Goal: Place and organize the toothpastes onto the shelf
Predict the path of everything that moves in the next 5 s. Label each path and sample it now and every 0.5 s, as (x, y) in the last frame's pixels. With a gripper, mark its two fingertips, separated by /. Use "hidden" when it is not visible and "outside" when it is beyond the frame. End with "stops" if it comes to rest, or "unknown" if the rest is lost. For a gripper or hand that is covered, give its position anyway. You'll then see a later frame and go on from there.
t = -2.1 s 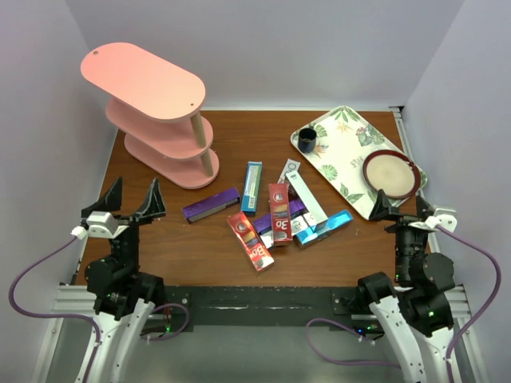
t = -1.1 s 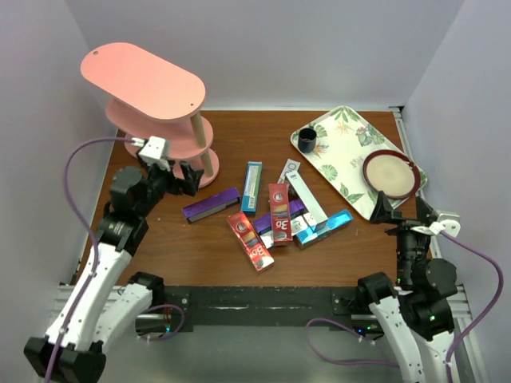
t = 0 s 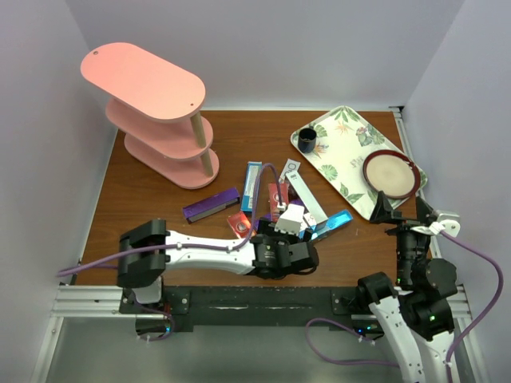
red toothpaste box: (280, 214) (280, 214) (280, 214) (280, 213) (269, 209) (232, 202) (200, 190) (169, 177) (154, 165) (146, 155) (140, 147)
robot's left gripper: (269, 234)/(298, 241) (264, 234)/(291, 240) (269, 230)/(294, 234) (270, 230)/(291, 233) (261, 230)/(278, 234) (219, 221)/(238, 224) (179, 218)/(198, 218) (155, 201)/(173, 198) (135, 188)/(152, 184) (132, 179)/(148, 179) (120, 156)/(135, 160)
robot's right gripper: (381, 190)/(417, 195) (381, 190)/(417, 195) (381, 190)/(417, 195) (381, 190)/(417, 195) (381, 190)/(417, 195) (381, 190)/(417, 194) (381, 190)/(417, 194) (379, 191)/(415, 194) (374, 192)/(409, 194) (366, 195)/(401, 194) (365, 195)/(400, 193)

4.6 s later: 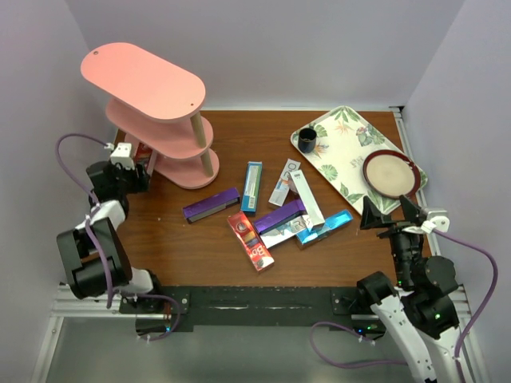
red toothpaste box: (145, 153) (139, 145) (139, 139) (140, 137) stops
robot's left gripper: (132, 174)/(148, 175) (120, 155)/(135, 159) (124, 150)/(136, 156) (122, 145)/(134, 151) (125, 143)/(136, 150) (120, 138)/(139, 149) (116, 143)/(137, 153) (102, 156)/(131, 155) (120, 181)/(145, 170) (150, 189)/(177, 186) (184, 192)/(207, 200)
robot's right gripper: (366, 195)/(400, 194) (365, 195)/(400, 193) (363, 195)/(397, 193) (361, 195)/(395, 192) (358, 194)/(393, 190) (358, 194)/(393, 190) (359, 195)/(394, 191) (361, 196)/(396, 192) (359, 197)/(393, 191) (321, 192)/(349, 183) (303, 195)/(330, 190)

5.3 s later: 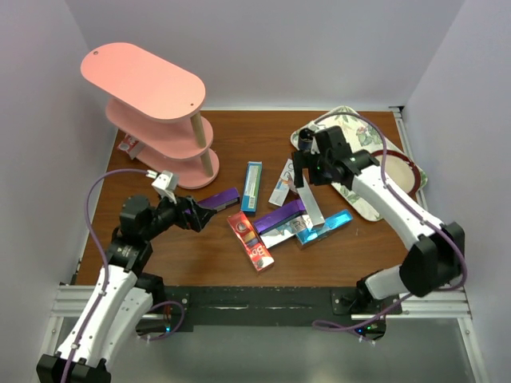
red toothpaste box with silver side: (307, 199) (307, 199) (305, 201) (306, 209) (303, 210) (299, 208) (297, 207) (280, 203) (261, 199) (232, 193) (206, 188)
robot's left gripper: (195, 201)/(215, 210) (198, 200)/(217, 210) (216, 214)/(234, 223) (251, 215)/(272, 228) (276, 218)/(297, 232) (275, 219)/(298, 228) (275, 223)/(297, 228) (281, 225)/(295, 228) (261, 225)/(276, 231) (215, 212)/(231, 216) (190, 214)/(207, 215)
robot's right gripper: (296, 182)/(323, 178) (287, 185)/(310, 181) (292, 187)/(303, 186) (302, 187)/(312, 190) (303, 184)/(311, 190) (301, 186)/(307, 193) (300, 184)/(307, 191) (299, 185)/(306, 192) (303, 182)/(323, 195) (317, 185)/(342, 195) (326, 184)/(353, 193)

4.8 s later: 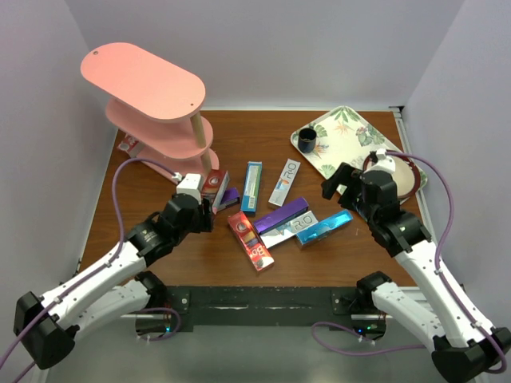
red toothpaste box with silver side: (213, 191) (193, 183) (178, 176) (164, 169) (158, 159) (156, 152) (158, 150) (158, 149) (160, 149) stops
robot's left gripper: (196, 213)/(213, 215) (177, 205)/(195, 205) (155, 193)/(173, 193) (152, 181)/(169, 184) (146, 172)/(161, 176) (144, 164)/(158, 168) (143, 160)/(156, 165) (143, 160)/(156, 165) (146, 159)/(158, 164) (145, 158)/(160, 165) (141, 153)/(162, 162)
robot's right gripper: (324, 183)/(350, 192) (328, 184)/(356, 192) (332, 178)/(362, 181) (335, 179)/(366, 180) (332, 184)/(362, 182) (330, 186)/(360, 183) (328, 187)/(358, 184) stops

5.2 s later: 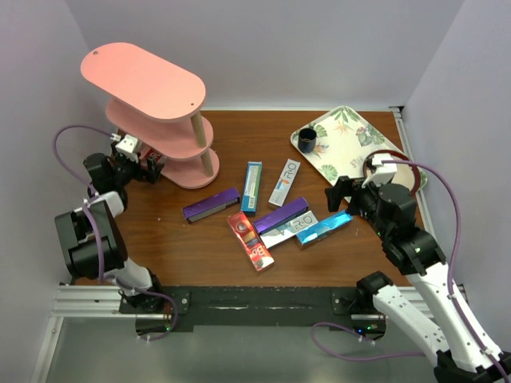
red toothpaste box: (251, 241) (251, 241) (251, 241) (251, 241) (251, 241) (251, 241) (251, 241) (251, 242) (257, 236) (276, 211) (294, 200)
robot's left gripper: (140, 154)/(162, 163) (136, 164)/(162, 171) (147, 178)/(172, 180) (162, 191)/(184, 189) (182, 209)/(203, 204) (171, 199)/(195, 197) (152, 193)/(180, 191) (153, 192)/(181, 191) (165, 190)/(192, 193) (209, 194)/(232, 204) (266, 214)/(294, 229)
robot's right gripper: (326, 189)/(356, 186) (326, 190)/(355, 186) (326, 191)/(355, 187) (324, 191)/(353, 188) (312, 197)/(339, 192) (263, 227)/(285, 214) (230, 235)/(250, 218) (235, 235)/(251, 222) (239, 230)/(252, 221) (267, 185)/(284, 182) (285, 179)/(302, 180)

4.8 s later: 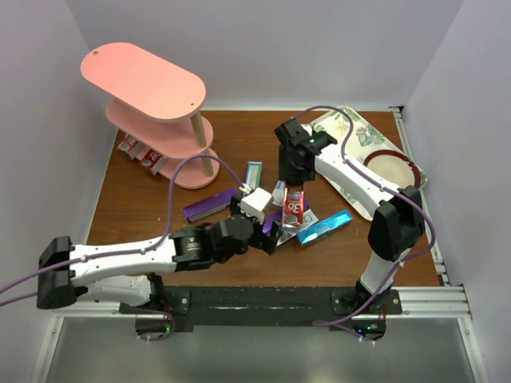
red toothpaste box: (294, 199) (293, 203) (292, 205) (291, 206) (287, 202) (258, 195) (225, 191) (201, 186) (188, 178) (185, 172) (180, 169)
robot's left gripper: (256, 213)/(281, 229) (278, 218)/(306, 229) (277, 217)/(304, 226) (279, 215)/(297, 220) (272, 219)/(289, 225) (246, 213)/(263, 220) (202, 206)/(219, 210) (186, 212)/(204, 213) (170, 197)/(187, 198) (171, 188)/(188, 192) (164, 183)/(180, 188)
robot's right gripper: (285, 179)/(302, 179) (285, 182)/(302, 182) (284, 184)/(301, 184) (283, 184)/(299, 185) (280, 174)/(308, 179) (298, 166)/(327, 173) (310, 173)/(339, 179) (319, 174)/(349, 181) (324, 175)/(354, 180) (325, 173)/(355, 173) (323, 170)/(353, 170)

